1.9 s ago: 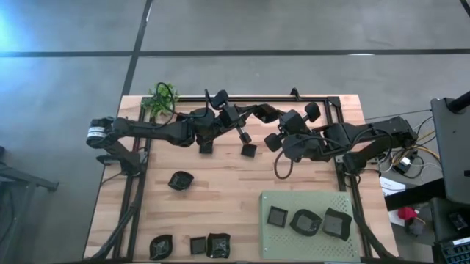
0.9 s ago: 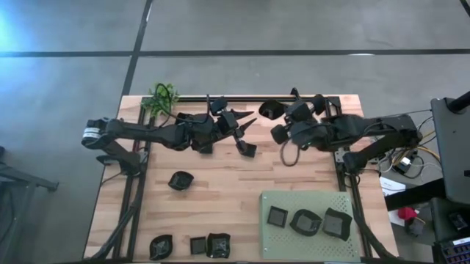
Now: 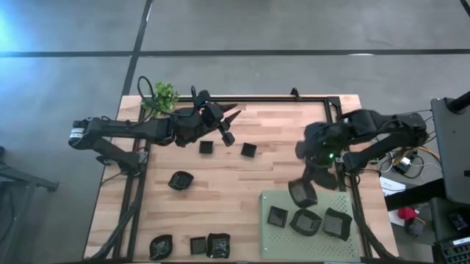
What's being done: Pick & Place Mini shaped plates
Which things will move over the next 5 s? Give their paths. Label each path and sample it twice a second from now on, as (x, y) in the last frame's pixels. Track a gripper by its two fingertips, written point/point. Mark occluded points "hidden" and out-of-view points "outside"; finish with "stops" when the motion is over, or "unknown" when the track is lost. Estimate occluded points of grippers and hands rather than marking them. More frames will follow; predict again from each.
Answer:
black leaf-shaped dish: (303, 193) (304, 202) (305, 211) (305, 221) stops
robot's left gripper: (237, 105)/(240, 110) (238, 123)/(240, 128) (239, 135)/(240, 140) (236, 135)/(237, 141) (235, 134)/(236, 140) (220, 133)/(222, 138) (195, 120)/(199, 123) (188, 117)/(192, 118) (189, 120)/(193, 121) (190, 124)/(194, 125) (191, 128)/(192, 128)
robot's right gripper: (303, 183)/(303, 183) (306, 205)/(306, 205) (303, 212)/(303, 212) (303, 210)/(302, 209) (303, 210)/(302, 207) (287, 181)/(287, 181) (284, 136)/(284, 136) (282, 121)/(282, 121) stops

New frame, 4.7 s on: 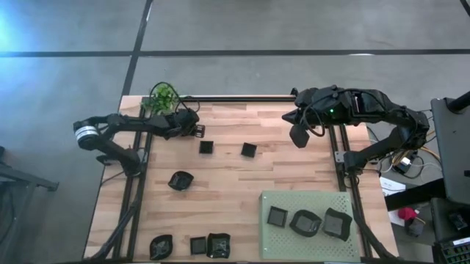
black wavy square dish: hidden hidden (187, 122) hidden hidden (237, 130) stops
robot's left gripper: (190, 126)/(193, 127) (192, 128)/(192, 128) (200, 117)/(200, 117) (220, 109)/(220, 109) (242, 122)/(242, 122) (243, 133)/(243, 133) (242, 133)/(242, 133) (243, 132)/(244, 134) (237, 112)/(239, 114) (217, 107)/(219, 110) (204, 109)/(206, 111)
robot's right gripper: (282, 118)/(282, 118) (282, 117)/(282, 117) (282, 117)/(282, 117) (283, 115)/(283, 115) (283, 115)/(283, 115) (283, 115)/(283, 115) (283, 115)/(283, 115) (284, 113)/(284, 113) (278, 113)/(279, 113) (257, 123)/(257, 123) (251, 127)/(251, 127)

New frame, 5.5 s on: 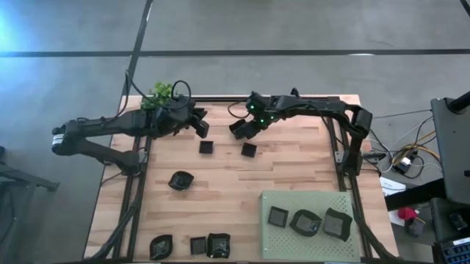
black wavy square dish: (240, 129) (240, 130) (240, 131) (239, 132) (245, 125) (284, 148) (315, 182) (333, 207) (336, 218) (337, 220) (337, 222)
robot's left gripper: (204, 109)/(206, 111) (204, 110)/(206, 112) (204, 110)/(207, 112) (204, 110)/(207, 112) (204, 110)/(207, 112) (204, 110)/(207, 112) (208, 110)/(210, 113) (208, 110)/(210, 113) (216, 123)/(217, 126) stops
robot's right gripper: (251, 130)/(252, 129) (251, 127)/(254, 125) (248, 131)/(251, 129) (249, 130)/(249, 130) (256, 121)/(256, 121) (295, 141)/(295, 141) (324, 175)/(324, 175) (345, 199)/(345, 199) (347, 209)/(347, 209) stops

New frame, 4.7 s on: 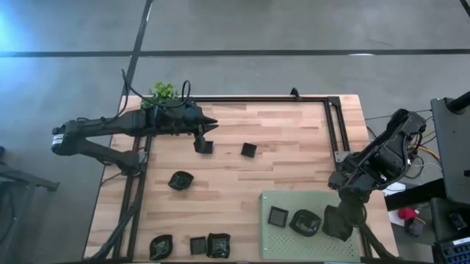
robot's left gripper: (217, 122)/(218, 125) (217, 122)/(218, 125) (217, 122)/(218, 125) (217, 122)/(218, 125) (217, 122)/(218, 125) (217, 122)/(218, 125) (217, 122)/(218, 125) (215, 124)/(216, 127) (203, 135)/(204, 138) (195, 150)/(196, 152) (198, 149)/(200, 149)
robot's right gripper: (349, 211)/(349, 211) (347, 213)/(349, 209) (346, 213)/(347, 208) (345, 211)/(346, 209) (345, 212)/(345, 212) (347, 216)/(347, 216) (346, 217)/(348, 215) (347, 217)/(348, 214) (326, 194)/(328, 192) (317, 170)/(318, 168) (316, 154)/(317, 151)

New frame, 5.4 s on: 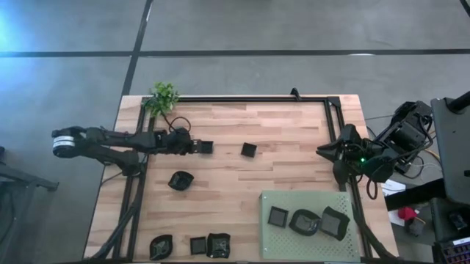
small black square dish: (206, 147) (206, 147) (206, 147) (210, 143) (227, 122) (242, 113) (255, 119) (259, 124) stops
robot's left gripper: (195, 147)/(197, 146) (196, 144)/(198, 144) (199, 148)/(201, 148) (205, 145)/(205, 145) (221, 118)/(221, 118) (238, 111)/(238, 111) (250, 115)/(250, 115) (254, 119)/(254, 119) (253, 120)/(253, 120) stops
robot's right gripper: (316, 152)/(317, 150) (316, 152)/(317, 150) (316, 152)/(317, 150) (316, 147)/(317, 145) (312, 133)/(314, 131) (295, 131)/(298, 127) (276, 130)/(278, 126) (266, 128)/(267, 125) (266, 126)/(268, 123) stops

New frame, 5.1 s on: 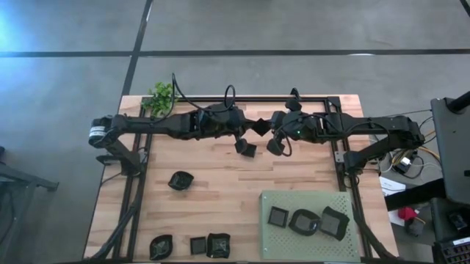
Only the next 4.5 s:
small black square dish: (261, 127) (261, 129) (267, 145) (277, 178) (280, 198) (279, 209) (278, 216) (278, 218) stops
robot's left gripper: (255, 122)/(255, 123) (253, 120)/(255, 126) (242, 114)/(244, 121) (231, 116)/(233, 123) (233, 127)/(233, 134) (233, 128)/(233, 136) stops
robot's right gripper: (265, 124)/(265, 124) (265, 125)/(265, 125) (270, 135)/(270, 135) (279, 176)/(279, 176) (284, 196)/(284, 196) (283, 210)/(283, 210) (280, 213)/(281, 212) (282, 216)/(283, 212) (284, 217)/(285, 214) (281, 200)/(282, 197)

